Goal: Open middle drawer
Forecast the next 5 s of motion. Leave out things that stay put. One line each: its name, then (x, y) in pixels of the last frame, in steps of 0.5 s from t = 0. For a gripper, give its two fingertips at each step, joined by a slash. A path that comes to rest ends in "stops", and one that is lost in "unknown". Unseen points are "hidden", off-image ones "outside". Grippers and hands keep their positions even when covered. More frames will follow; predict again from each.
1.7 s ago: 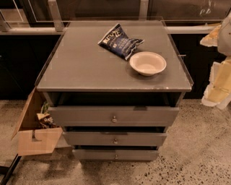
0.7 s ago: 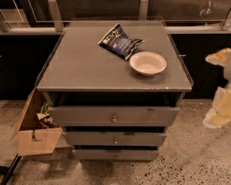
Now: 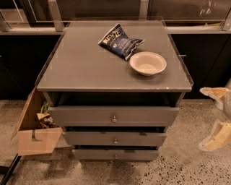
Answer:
robot gripper: (201, 90)/(200, 147) (197, 98)/(197, 154) (193, 106)/(194, 161) (187, 116)/(190, 169) (178, 128)/(184, 177) (174, 135)/(178, 180) (174, 136)/(178, 180) (170, 140)/(174, 182) (164, 142)/(168, 179) (160, 144)/(162, 173) (158, 151)/(158, 164)

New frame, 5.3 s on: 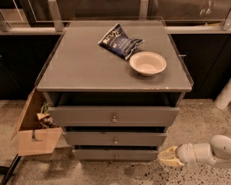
robot gripper: (158, 155)/(158, 158) (156, 154)/(156, 156) (152, 150)/(153, 152) (148, 145)/(148, 147) (144, 140)/(144, 142) (142, 140)/(143, 142) (140, 139)/(140, 141) (140, 138)/(140, 140) (141, 135)/(141, 137) (140, 132)/(140, 134) (140, 129)/(140, 132)

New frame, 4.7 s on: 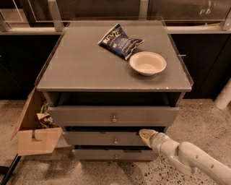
gray wooden drawer with round knob: (115, 135) (115, 135) (115, 135) (115, 135) (115, 136) (115, 136) (115, 136) (115, 138) (114, 142) (114, 145) (114, 147)
robot gripper: (140, 131)/(139, 133) (141, 129)/(140, 131) (141, 127)/(140, 129) (141, 125)/(140, 128) (140, 125)/(139, 127) (139, 125)/(138, 127) (139, 125)/(138, 127) (140, 127)/(140, 129) (142, 133)/(142, 135) (143, 139)/(142, 141) (143, 145)/(142, 147)

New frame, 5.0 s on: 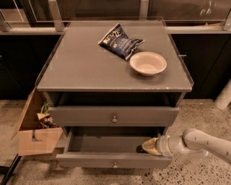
gray wooden drawer with round knob: (114, 147) (114, 148) (114, 149) (114, 151) (114, 153) (114, 155) stops
robot gripper: (143, 145)/(142, 147) (142, 146)/(142, 148) (142, 148)/(142, 150) (142, 151)/(142, 153) (144, 155)/(144, 157) (146, 159)/(146, 161) (147, 160)/(147, 162) (147, 156)/(147, 164) (148, 150)/(147, 166) (149, 147)/(147, 166) (149, 144)/(147, 166)

